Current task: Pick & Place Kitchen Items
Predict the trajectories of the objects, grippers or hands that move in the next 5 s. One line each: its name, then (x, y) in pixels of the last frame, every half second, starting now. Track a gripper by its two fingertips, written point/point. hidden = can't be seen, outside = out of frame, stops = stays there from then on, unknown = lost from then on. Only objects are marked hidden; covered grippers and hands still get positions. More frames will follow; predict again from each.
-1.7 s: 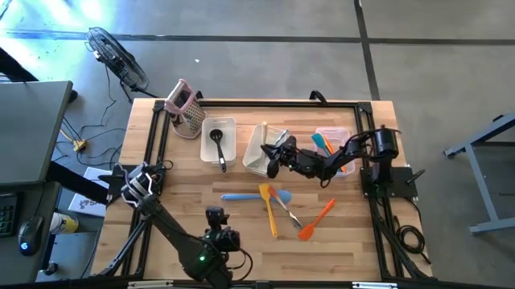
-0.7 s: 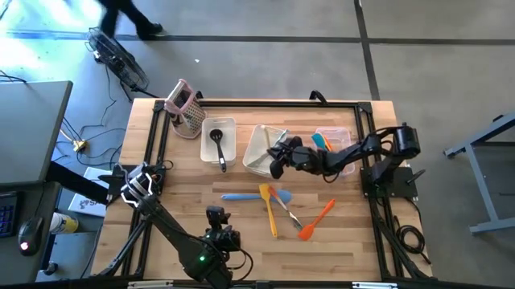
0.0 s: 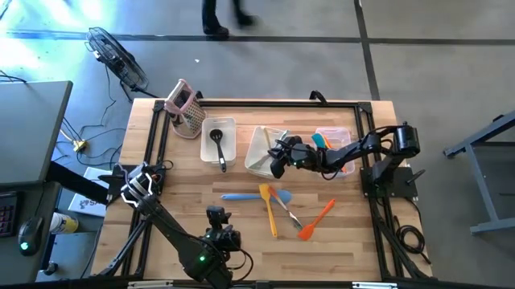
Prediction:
robot's left gripper: (231, 213)/(232, 224) (231, 214)/(232, 225) (230, 214)/(231, 225) (230, 213)/(232, 224) (231, 213)/(233, 224) (248, 213)/(250, 224) (262, 218)/(263, 230) (263, 222)/(264, 234) stops
robot's right gripper: (268, 151)/(269, 151) (266, 153)/(271, 148) (259, 172)/(257, 161) (278, 224)/(270, 214) (282, 230)/(277, 219) (306, 249)/(302, 238) (324, 244)/(320, 233) (319, 234)/(315, 223) (320, 228)/(315, 219) (317, 226)/(313, 218) (313, 228)/(310, 220)

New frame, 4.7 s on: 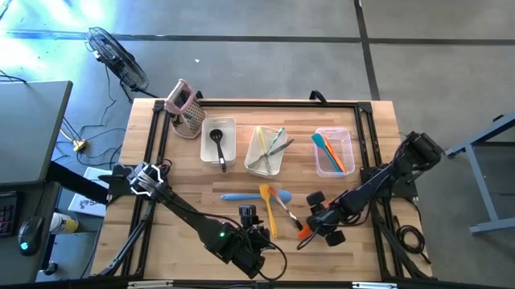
robot's right gripper: (315, 226)/(311, 219) (313, 227)/(310, 221) (312, 225)/(312, 224) (311, 227)/(311, 226) (312, 228)/(311, 227) (311, 226)/(310, 225) (308, 225)/(308, 225) (308, 226)/(308, 226) (308, 228)/(308, 226) (306, 230)/(304, 222) (303, 230)/(301, 221)

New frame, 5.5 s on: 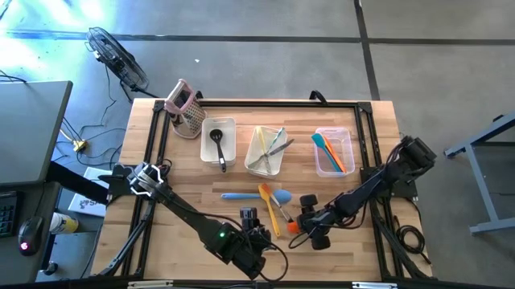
orange silicone spatula: (311, 221) (313, 220) (320, 217) (327, 214) (331, 193) (333, 157) (336, 156) (339, 155) stops
robot's left gripper: (264, 226)/(265, 239) (264, 227)/(265, 240) (263, 231)/(264, 244) (263, 231)/(263, 244) (255, 230)/(255, 242) (246, 223)/(245, 235) (242, 209)/(242, 220) (238, 202)/(238, 213) stops
robot's right gripper: (302, 232)/(299, 222) (301, 228)/(301, 225) (302, 228)/(302, 227) (307, 220)/(307, 220) (307, 184)/(308, 183) (316, 142)/(317, 141) (325, 138)/(325, 137) (327, 144)/(327, 144) (327, 148)/(328, 147) (326, 147)/(332, 142) (317, 147)/(326, 138)

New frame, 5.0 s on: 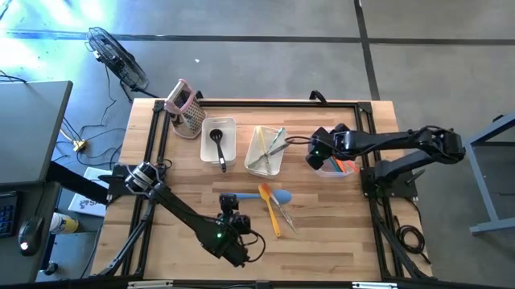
robot's left gripper: (239, 201)/(239, 211) (241, 197)/(241, 207) (241, 196)/(242, 206) (241, 202)/(242, 213) (242, 208)/(243, 219) (242, 209)/(243, 220) (242, 209)/(243, 220) (242, 210)/(243, 221) (242, 210)/(243, 222) (250, 207)/(250, 218) (265, 206)/(263, 216)
robot's right gripper: (317, 147)/(326, 138) (296, 173)/(301, 163) (288, 193)/(288, 180) (281, 207)/(281, 194) (278, 209)/(282, 198) (280, 213)/(283, 202) (281, 214)/(284, 202) (282, 207)/(283, 206) stops

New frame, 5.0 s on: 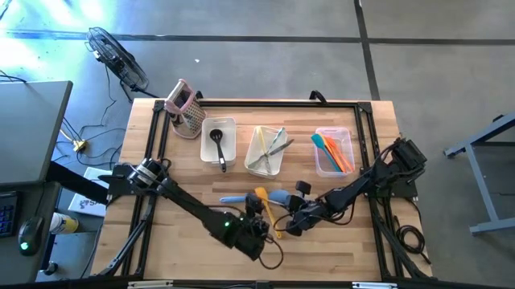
knife with coral handle: (289, 208) (282, 214) (281, 214) (281, 214) (281, 214) (279, 214) (277, 207) (273, 167) (270, 153) stops
robot's left gripper: (265, 206)/(263, 216) (270, 202)/(268, 212) (271, 201)/(269, 211) (270, 210)/(270, 211) (269, 212)/(269, 213) (270, 212)/(269, 212) (265, 200)/(265, 200) (250, 161)/(250, 161) (252, 147)/(252, 147) (267, 154)/(267, 154) (262, 155)/(262, 155)
robot's right gripper: (281, 206)/(281, 205) (280, 213)/(280, 213) (280, 213)/(280, 213) (281, 214)/(281, 214) (281, 216)/(281, 214) (282, 218)/(284, 207) (287, 212)/(291, 201) (287, 213)/(291, 202) (289, 211)/(292, 200) (292, 211)/(295, 201) (293, 212)/(297, 202)

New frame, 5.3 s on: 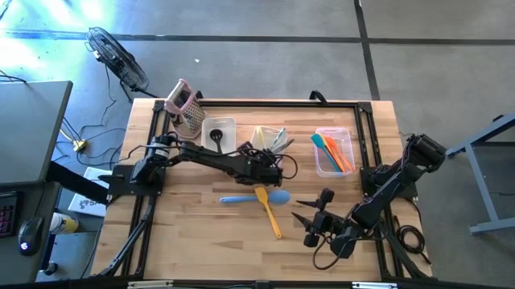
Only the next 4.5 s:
robot's left gripper: (261, 156)/(261, 157) (260, 156)/(261, 157) (259, 157)/(260, 158) (256, 153)/(259, 158) (254, 148)/(259, 155) (249, 156)/(250, 164) (254, 201)/(251, 210) (267, 214)/(262, 221) (274, 205)/(270, 213) (272, 208)/(267, 216)
robot's right gripper: (293, 212)/(297, 202) (293, 213)/(297, 202) (293, 213)/(297, 202) (293, 213)/(297, 202) (293, 213)/(297, 202) (293, 211)/(297, 200) (289, 213)/(293, 202) (290, 225)/(292, 213) stops

